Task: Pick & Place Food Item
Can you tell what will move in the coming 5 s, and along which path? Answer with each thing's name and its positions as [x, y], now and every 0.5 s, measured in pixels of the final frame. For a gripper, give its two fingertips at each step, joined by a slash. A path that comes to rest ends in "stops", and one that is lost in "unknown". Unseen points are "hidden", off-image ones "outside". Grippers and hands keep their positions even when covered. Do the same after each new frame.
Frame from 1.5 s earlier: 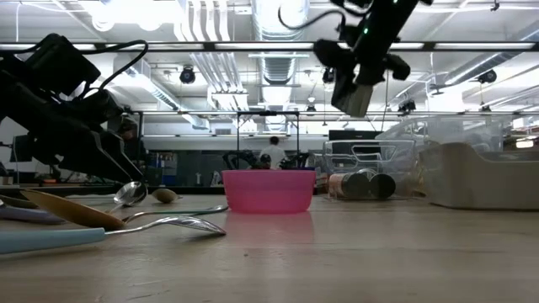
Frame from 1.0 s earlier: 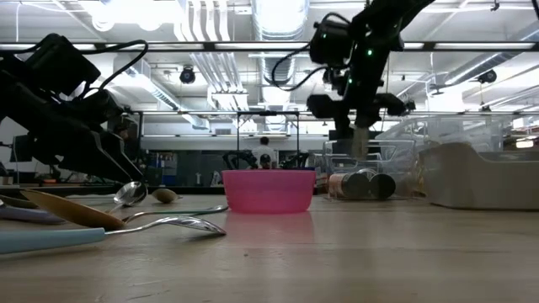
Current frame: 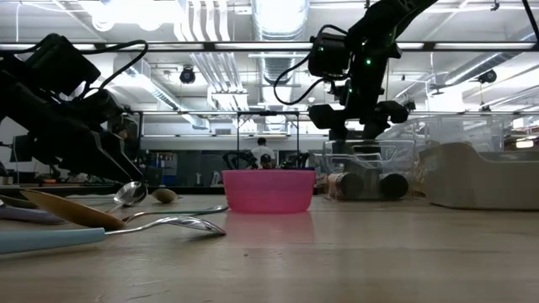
robot's right gripper: [338, 152]/[359, 150] [335, 147]/[357, 147] [325, 106]/[347, 112] [348, 64]/[369, 81] [486, 56]/[531, 73] outside outside outside outside [528, 205]/outside [528, 211]/outside

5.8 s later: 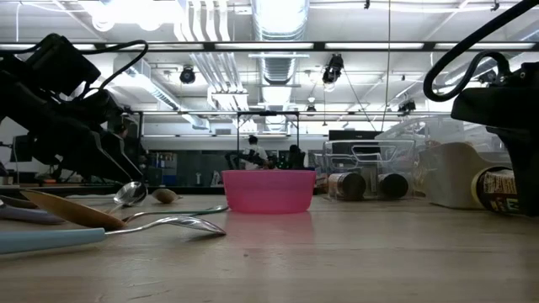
white-lidded spice jar: [514, 192] [515, 192] [515, 192] [508, 171] [467, 112] [391, 70] [349, 93] [353, 111] [357, 128] [360, 144] [354, 153]
robot's right gripper: [535, 217]/outside outside outside [536, 203]/outside [451, 112]/[486, 124] [377, 79]/[399, 87] [340, 107]/[359, 111] [344, 139]/[362, 140] [346, 153]/[364, 152] stops

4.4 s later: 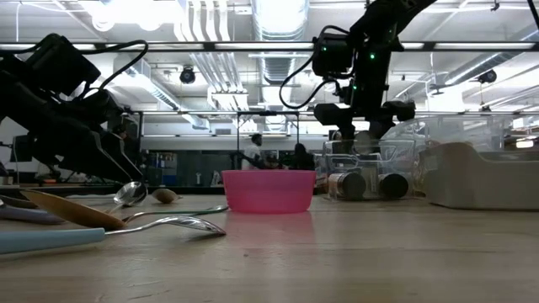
white-lidded spice jar: [360, 143] [355, 151] [349, 160] [344, 161] stops
robot's right gripper: [346, 153]/[364, 152] [343, 153]/[367, 152] [340, 152]/[367, 152] [317, 120]/[342, 122] [302, 89]/[328, 94] [309, 37]/[335, 48] [303, 29]/[327, 40] [288, 14]/[309, 30] outside/[276, 18] outside/[227, 34] [126, 101]/[154, 119]

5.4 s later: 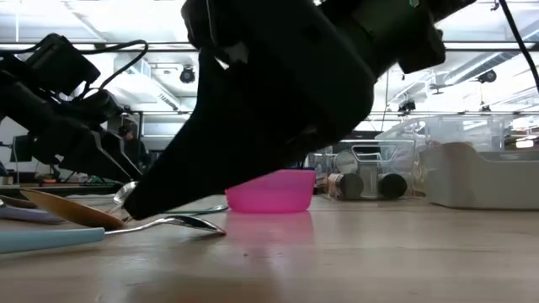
blue-handled spoon: [101, 234] [101, 234] [102, 233] [104, 230] [108, 229] [193, 229] [338, 226] [428, 226] [430, 225] [425, 221] [428, 185]
robot's right gripper: [132, 199]/[163, 195] [136, 234]/[166, 225] [150, 239]/[167, 230] [154, 236]/[163, 232] [160, 242]/[168, 238] [254, 242]/[254, 237] [470, 237]/[456, 230] [508, 239]/[492, 231] [509, 238]/[494, 229] [502, 233]/[500, 232] [501, 229]/[497, 227]

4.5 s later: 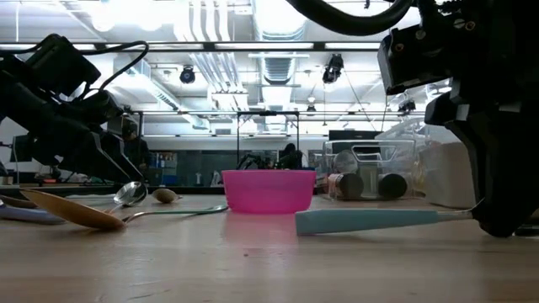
blue-handled spoon: [425, 221] [428, 185] [436, 149] [477, 109] [513, 97] [520, 123] [524, 135] hidden hidden hidden hidden
robot's right gripper: [502, 233]/[500, 232] [501, 229]/[497, 227] [496, 135]/[494, 136] outside outside outside outside outside outside outside [537, 164]/outside

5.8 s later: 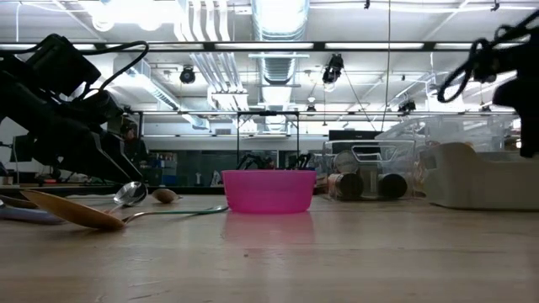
robot's right gripper: [531, 157]/[536, 153] [445, 98]/[450, 98] [386, 59]/[387, 60] [335, 57]/[335, 57] [298, 62]/[292, 65] [262, 101]/[248, 104] [201, 153]/[185, 153] [172, 183]/[158, 179] [152, 172]/[141, 167] [155, 185]/[143, 179] [136, 221]/[131, 215]

